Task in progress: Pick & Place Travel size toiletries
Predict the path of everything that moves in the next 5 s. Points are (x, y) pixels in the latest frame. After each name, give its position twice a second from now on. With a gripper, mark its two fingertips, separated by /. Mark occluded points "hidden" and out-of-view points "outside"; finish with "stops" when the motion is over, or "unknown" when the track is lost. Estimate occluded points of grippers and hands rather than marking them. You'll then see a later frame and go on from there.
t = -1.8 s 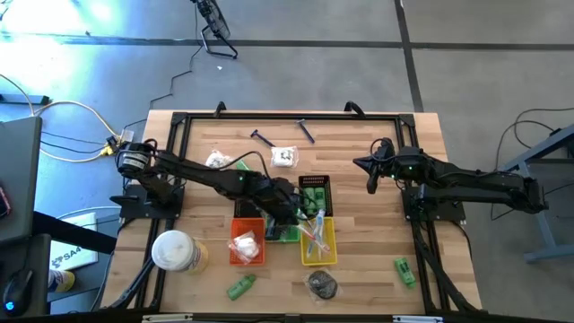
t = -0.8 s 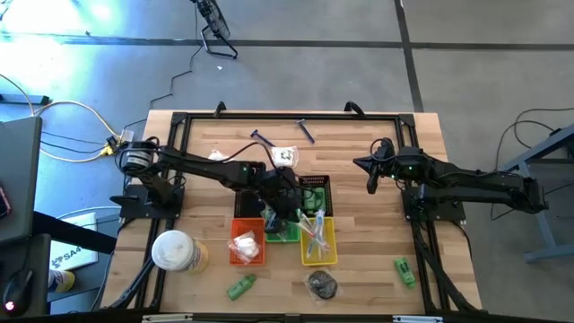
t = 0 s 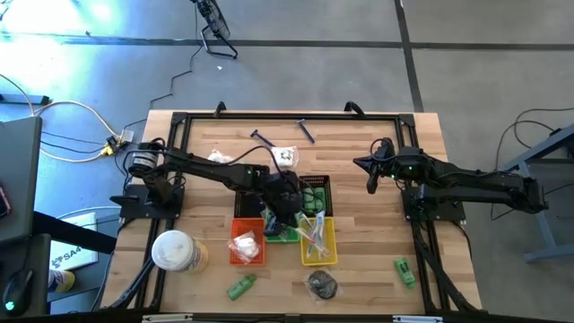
robot's left gripper: (297, 227)/(297, 227) (301, 226)/(300, 227) (308, 210)/(306, 218) (307, 208)/(305, 217) (307, 208)/(305, 217) (305, 194)/(304, 203) (301, 171)/(302, 181) (288, 160)/(291, 169) (285, 155)/(288, 163) stops

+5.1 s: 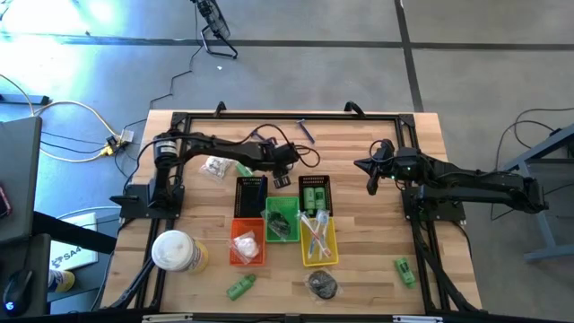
robot's left gripper: (281, 159)/(284, 166) (282, 158)/(285, 165) (283, 161)/(283, 162) (282, 160)/(282, 161) (282, 155)/(282, 155) (281, 173)/(281, 173) (259, 216)/(259, 216) (249, 236)/(249, 237) (243, 244)/(243, 245) (250, 244)/(250, 244) (247, 242)/(248, 242)

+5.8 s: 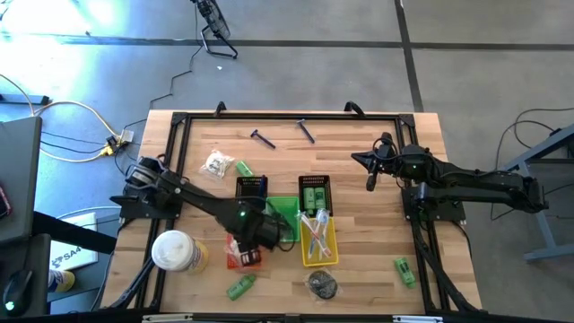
robot's left gripper: (246, 235)/(248, 243) (248, 230)/(249, 238) (267, 225)/(267, 229) (302, 222)/(302, 223) (301, 217)/(301, 217) (301, 207)/(301, 207) (292, 196)/(292, 196) (280, 174)/(280, 174) (273, 151)/(273, 151) (270, 136)/(270, 137) (267, 133)/(271, 145)

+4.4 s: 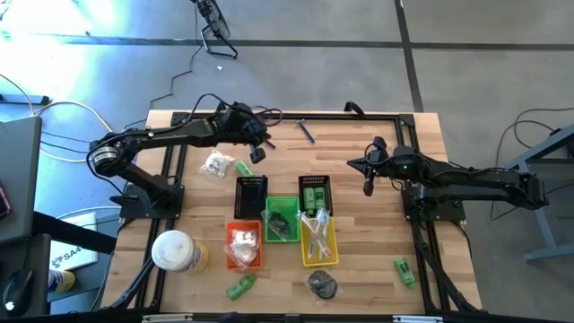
blue razor: (263, 139) (263, 139) (263, 139) hidden hidden hidden hidden hidden hidden hidden (250, 153)
robot's left gripper: (270, 136)/(270, 136) (267, 133)/(271, 143) (265, 135)/(272, 146) (259, 138)/(270, 143) (265, 133)/(271, 136) (273, 139)/(274, 139) (273, 140)/(273, 140) (273, 144)/(273, 144) (265, 155)/(265, 155) (260, 156)/(260, 156) (258, 149)/(258, 149)

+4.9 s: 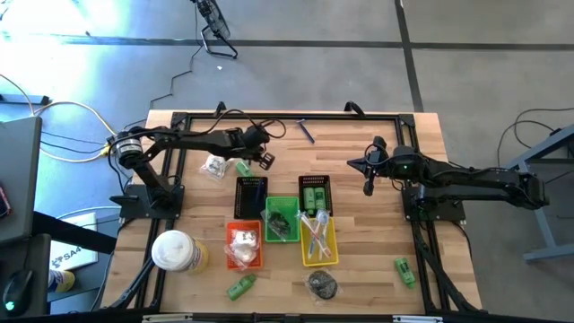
blue razor: (250, 153) (250, 153) (250, 153) (250, 153) (249, 152) (250, 151) (253, 147) hidden hidden hidden (255, 193)
robot's left gripper: (260, 150)/(260, 150) (251, 141)/(254, 143) (247, 140)/(256, 144) (249, 147)/(256, 150) (252, 148)/(253, 149) (253, 147)/(254, 148) (260, 144)/(262, 145) (268, 167)/(269, 168) (260, 184)/(261, 185) (251, 188)/(253, 189) (251, 190)/(253, 191)

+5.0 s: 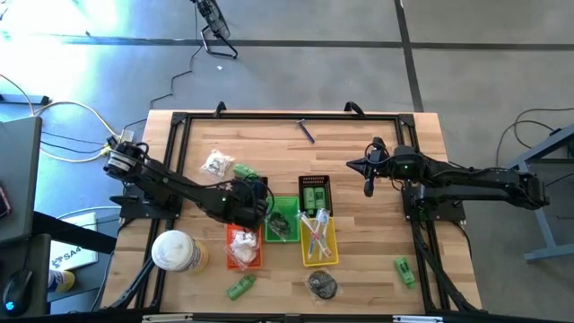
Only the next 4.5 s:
robot's left gripper: (251, 190)/(253, 191) (251, 190)/(254, 192) (250, 190)/(255, 192) (254, 188)/(254, 188) (271, 179)/(271, 180) (270, 172)/(271, 172) (275, 172)/(275, 173) (280, 179)/(280, 179) (271, 176)/(272, 177) (254, 175)/(254, 176)
robot's right gripper: (346, 164)/(346, 164) (346, 164)/(346, 164) (346, 164)/(346, 164) (346, 163)/(346, 163) (346, 163)/(346, 163) (347, 165)/(347, 165) (344, 170)/(344, 170) (335, 170)/(335, 170) (335, 168)/(335, 168) (336, 161)/(336, 161)

